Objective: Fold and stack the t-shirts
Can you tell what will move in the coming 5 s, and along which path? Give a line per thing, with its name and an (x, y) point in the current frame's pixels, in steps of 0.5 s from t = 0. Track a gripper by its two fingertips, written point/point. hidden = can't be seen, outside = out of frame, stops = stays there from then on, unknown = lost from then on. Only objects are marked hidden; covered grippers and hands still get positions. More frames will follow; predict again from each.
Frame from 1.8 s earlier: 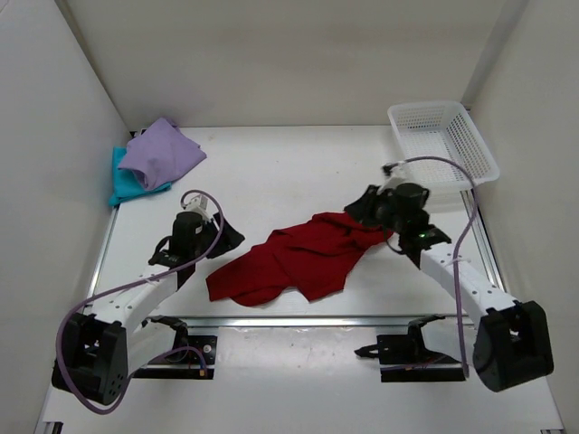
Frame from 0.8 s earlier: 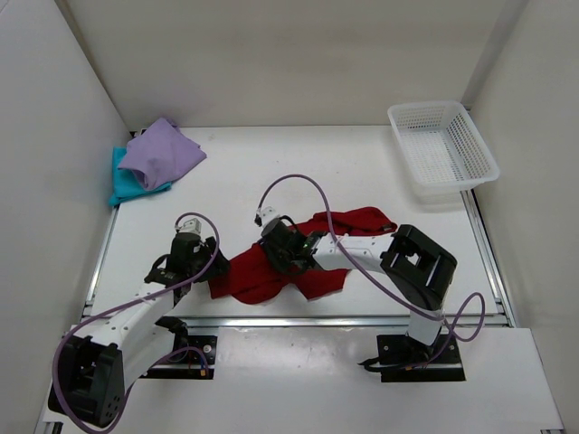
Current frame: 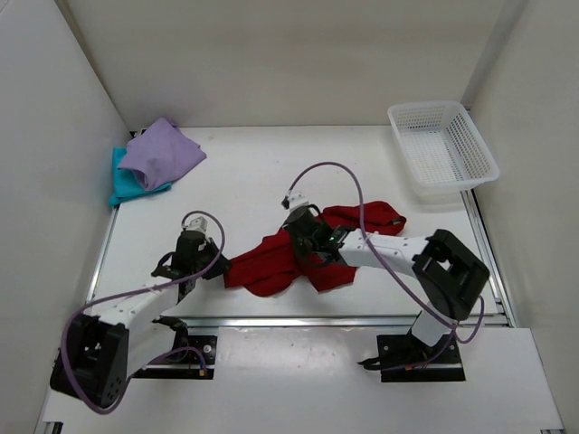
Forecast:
robot's left gripper: (228, 263)/(230, 263) (233, 237)/(234, 236) (215, 253)/(230, 242) (222, 266)/(230, 259) (225, 268)/(233, 261) (221, 270)/(233, 259) (221, 270)/(230, 263) (223, 270)/(231, 263) (223, 270)/(232, 263) (220, 269)/(230, 263) (214, 267)/(224, 261)
robot's right gripper: (294, 242)/(295, 242) (324, 248)/(326, 248) (323, 249)/(327, 249) (317, 245)/(323, 244) (308, 241)/(313, 240) (297, 240)/(305, 238) (288, 246)/(294, 243) (293, 244)/(300, 240) (289, 240)/(296, 237) (293, 239)/(293, 239) (328, 226)/(328, 226)

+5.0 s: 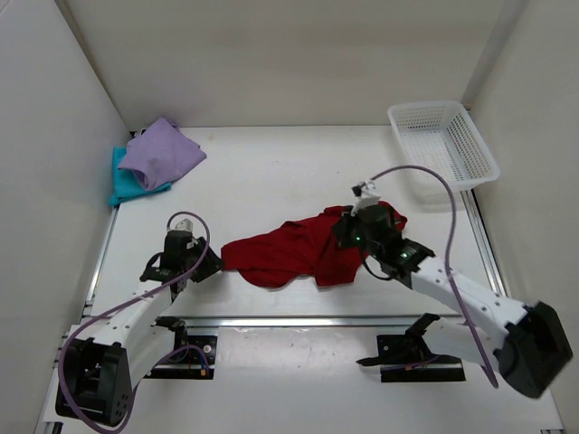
red t-shirt: (313, 246) (313, 246) (303, 225) (295, 193) (293, 168) (294, 140) (294, 109) (284, 185) (289, 204) (289, 201) (287, 192)
robot's left gripper: (214, 269)/(224, 263) (228, 271)/(234, 263) (224, 242)/(224, 242) (178, 88)/(178, 88) (179, 103)/(179, 103) (199, 76)/(199, 76) (163, 57)/(163, 57) (192, 210)/(192, 210) (196, 231)/(196, 231) (193, 218)/(193, 218) (189, 210)/(189, 210)
robot's right gripper: (332, 227)/(332, 227) (356, 250)/(356, 250) (353, 243)/(353, 243) (424, 108)/(424, 108) (414, 71)/(414, 71) (421, 42)/(421, 42) (446, 67)/(446, 67) (389, 230)/(389, 230) (386, 262)/(386, 262) (383, 224)/(383, 224) (380, 179)/(380, 179)

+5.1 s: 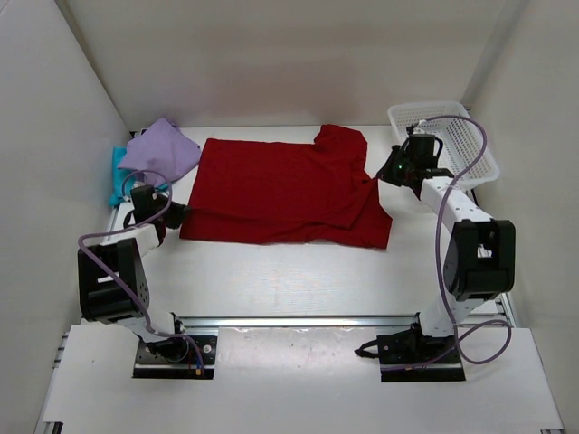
red t-shirt: (287, 190) (287, 186) (287, 186) (287, 186) (287, 186) (287, 186) (287, 186) (308, 176) (302, 189) (300, 183) (305, 163)
robot's left gripper: (189, 207)/(189, 207) (191, 201)/(191, 201) (184, 212)/(189, 202) (193, 243)/(198, 230) (193, 240)/(197, 229) (194, 232)/(196, 225) (194, 226)/(194, 226) (181, 137)/(181, 137) (167, 88)/(167, 88) (209, 123)/(209, 123) (181, 76)/(181, 76)
robot's right gripper: (379, 173)/(379, 173) (373, 160)/(373, 160) (374, 177)/(377, 178) (384, 234)/(391, 238) (381, 230)/(387, 234) (383, 229)/(385, 230) (386, 226)/(386, 226) (416, 155)/(416, 155) (461, 58)/(461, 58) (388, 86)/(388, 86) (440, 41)/(440, 41)

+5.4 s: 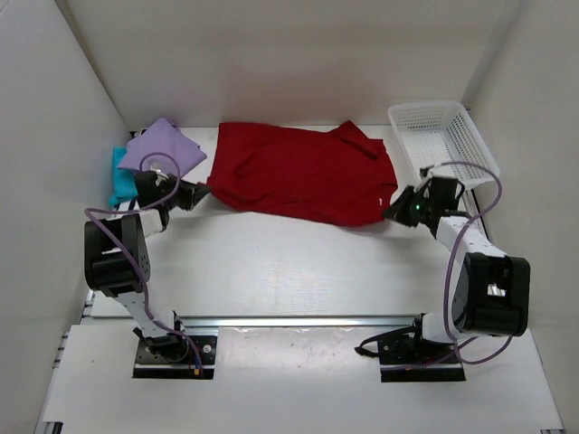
red t-shirt: (305, 174) (301, 193) (296, 209) (293, 216) stops
robot's left gripper: (210, 187)/(210, 187) (202, 216)/(202, 216) (192, 247)/(193, 247) (179, 254)/(202, 237) (208, 252)/(217, 245) (211, 219)/(221, 209) (210, 187)/(218, 177) (210, 165)/(219, 155) (211, 167)/(220, 158) (207, 166)/(215, 156) (205, 166)/(214, 156)
robot's right gripper: (382, 212)/(382, 212) (390, 252)/(390, 252) (396, 263)/(396, 263) (399, 245)/(403, 248) (346, 254)/(346, 254) (358, 221)/(360, 222) (376, 173)/(379, 175) (370, 175)/(374, 177) (367, 179)/(368, 180) (341, 175)/(345, 175) (371, 170)/(374, 171)

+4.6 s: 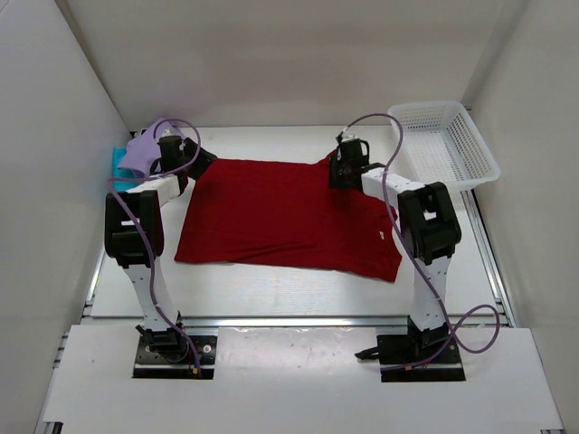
robot's right gripper: (332, 183)/(338, 183) (378, 163)/(382, 164) (368, 185)/(371, 187) stops

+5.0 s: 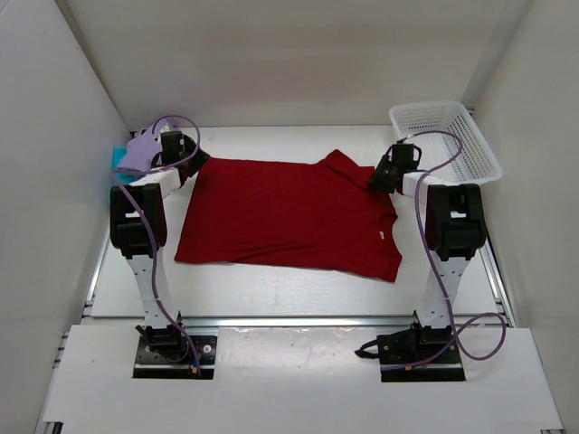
red t-shirt: (290, 215) (290, 215) (290, 215) (290, 215) (290, 215) (290, 215) (290, 215) (290, 218) (289, 226) (287, 230) (289, 235)
robot's left gripper: (199, 164)/(208, 154) (199, 164)/(208, 155) (192, 157)/(204, 148) (200, 160)/(212, 155) (199, 153)/(213, 148) (197, 164)/(210, 160) (206, 162)/(206, 161) (207, 169)/(207, 169) (190, 182)/(190, 182) (192, 175)/(192, 175) (191, 208)/(192, 206)
robot's right gripper: (369, 182)/(372, 183) (372, 182)/(372, 182) (373, 167)/(373, 167) (375, 155)/(375, 155) (376, 159)/(376, 159) (374, 158)/(374, 158) (372, 159)/(372, 159) (370, 180)/(370, 180) (381, 203)/(381, 203) (394, 220)/(394, 220) (386, 260)/(386, 260)

